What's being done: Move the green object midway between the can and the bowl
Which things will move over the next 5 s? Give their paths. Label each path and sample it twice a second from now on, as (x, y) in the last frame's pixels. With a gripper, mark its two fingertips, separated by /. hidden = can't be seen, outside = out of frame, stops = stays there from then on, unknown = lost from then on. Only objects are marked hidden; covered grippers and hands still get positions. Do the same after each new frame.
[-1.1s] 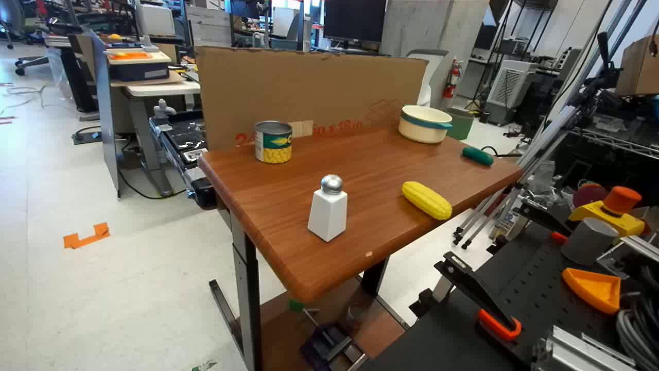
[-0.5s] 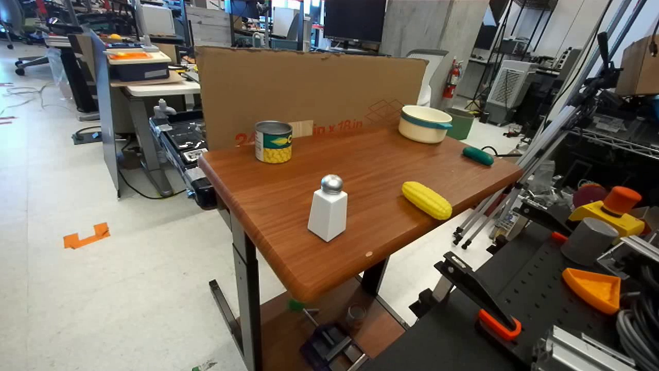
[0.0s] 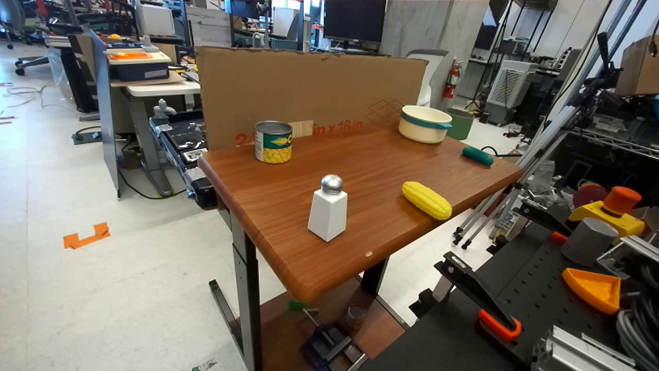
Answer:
green toy cucumber: (478, 156) (478, 156) (478, 156) (478, 156) (478, 156) (478, 156) (477, 155) (458, 143) (419, 118) (381, 112) (359, 120)
gripper: outside (562, 30)/(539, 25) (518, 76)/(494, 78) (499, 118)/(477, 124) (499, 142)/(477, 151) (491, 150)/(469, 159) (478, 155)/(466, 159) (467, 154)/(457, 158) (424, 129)/(412, 129) (366, 96)/(350, 94) (360, 134)/(346, 135)

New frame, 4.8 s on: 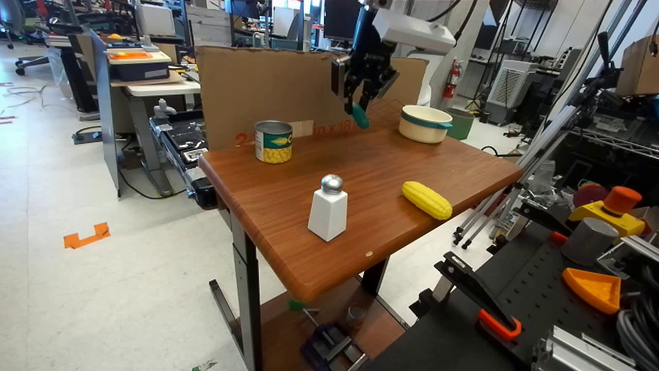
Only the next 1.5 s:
green toy cucumber: (359, 115) (359, 127) (358, 139) (357, 146)
gripper: (360, 115)/(345, 115) (358, 146)/(344, 148) (376, 149)/(353, 155) (419, 139)/(396, 150)

